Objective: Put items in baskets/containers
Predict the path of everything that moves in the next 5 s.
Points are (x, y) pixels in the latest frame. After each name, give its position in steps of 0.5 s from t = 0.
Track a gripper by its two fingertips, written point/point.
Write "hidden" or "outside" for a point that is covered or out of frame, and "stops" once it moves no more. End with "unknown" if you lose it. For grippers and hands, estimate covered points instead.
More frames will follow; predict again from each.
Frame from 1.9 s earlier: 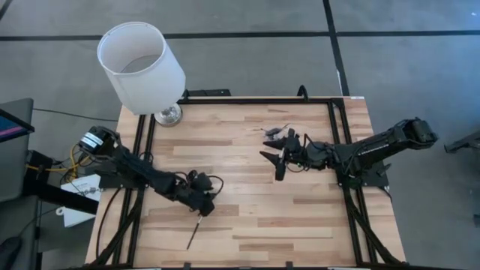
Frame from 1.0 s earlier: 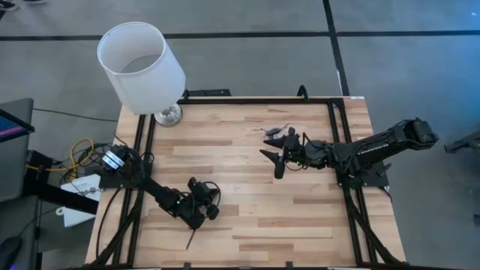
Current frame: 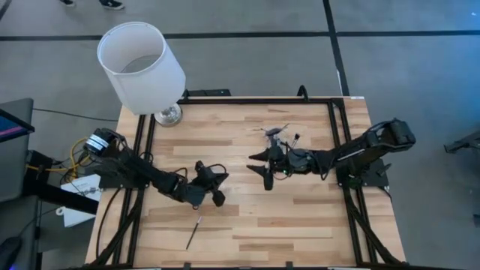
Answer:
robot's left gripper: (228, 175)/(228, 175) (238, 175)/(238, 175) (242, 173)/(242, 173) (242, 172)/(242, 173) (242, 172)/(242, 172) (242, 154)/(244, 161) (240, 155)/(242, 163) (241, 156)/(243, 164) (241, 163)/(243, 171) (226, 194)/(227, 200) (197, 227)/(199, 232)
robot's right gripper: (246, 166)/(248, 158) (245, 171)/(246, 164) (232, 180)/(232, 172) (230, 178)/(229, 173) (229, 175)/(229, 175) (234, 163)/(234, 162) (280, 134)/(281, 133) (281, 136)/(282, 136) (277, 138)/(280, 135) (266, 151)/(269, 146) (264, 147)/(267, 142)

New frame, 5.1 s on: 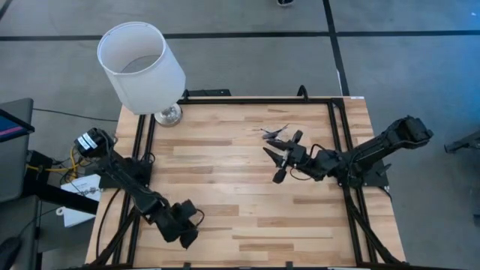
robot's left gripper: (195, 227)/(198, 232) (197, 219)/(200, 224) (201, 214)/(202, 214) (216, 180)/(216, 180) (217, 172)/(219, 175) (214, 174)/(217, 177) (218, 175)/(218, 176) (227, 168)/(227, 168) (225, 174)/(225, 174) stops
robot's right gripper: (263, 147)/(266, 142) (262, 145)/(265, 140) (261, 149)/(264, 144) (261, 156)/(263, 151) (261, 160)/(263, 155) (261, 160)/(263, 155) (260, 162)/(262, 157) (250, 168)/(252, 158) (222, 179)/(223, 170) (213, 184)/(212, 173) (213, 186)/(212, 177)

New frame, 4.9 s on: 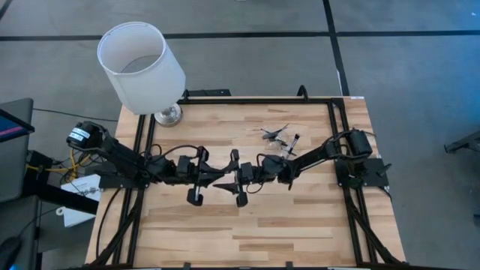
robot's right gripper: (213, 186)/(212, 176) (213, 183)/(212, 176) (212, 177)/(212, 175) (211, 175)/(211, 174) (212, 175)/(211, 174) (212, 177)/(211, 172) (212, 175)/(211, 169) (211, 176)/(210, 168) (211, 174)/(211, 165) (211, 176)/(211, 166) (210, 176)/(209, 170)

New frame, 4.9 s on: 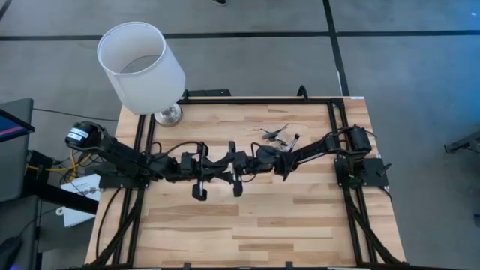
black pen with silver tip: hidden hidden hidden (253, 149) (273, 146) (282, 144) (281, 141) hidden (281, 136) stops
robot's left gripper: (227, 167)/(227, 168) (228, 166)/(228, 167) (228, 166)/(228, 169) (217, 150)/(218, 157) (214, 156)/(215, 163) (215, 158)/(216, 166) (215, 156)/(216, 164) (214, 153)/(215, 160) (182, 146)/(185, 153) (197, 165)/(197, 169) (169, 145)/(169, 145)
robot's right gripper: (210, 176)/(209, 168) (210, 174)/(209, 173) (210, 174)/(209, 174) (232, 156)/(232, 156) (285, 139)/(285, 139) (286, 144)/(286, 144) (285, 142)/(287, 141) (276, 140)/(281, 136) (272, 150)/(274, 143) (284, 161)/(283, 153) (304, 149)/(304, 142)

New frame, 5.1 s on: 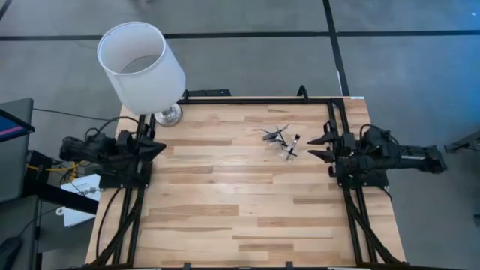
robot's left gripper: (166, 146)/(166, 146) (177, 158)/(177, 158) (179, 159)/(179, 159) (183, 161)/(183, 161) (188, 164)/(188, 164) stops
robot's right gripper: (307, 150)/(307, 143) (311, 154)/(310, 148) (303, 159)/(302, 152) (301, 164)/(300, 158) stops

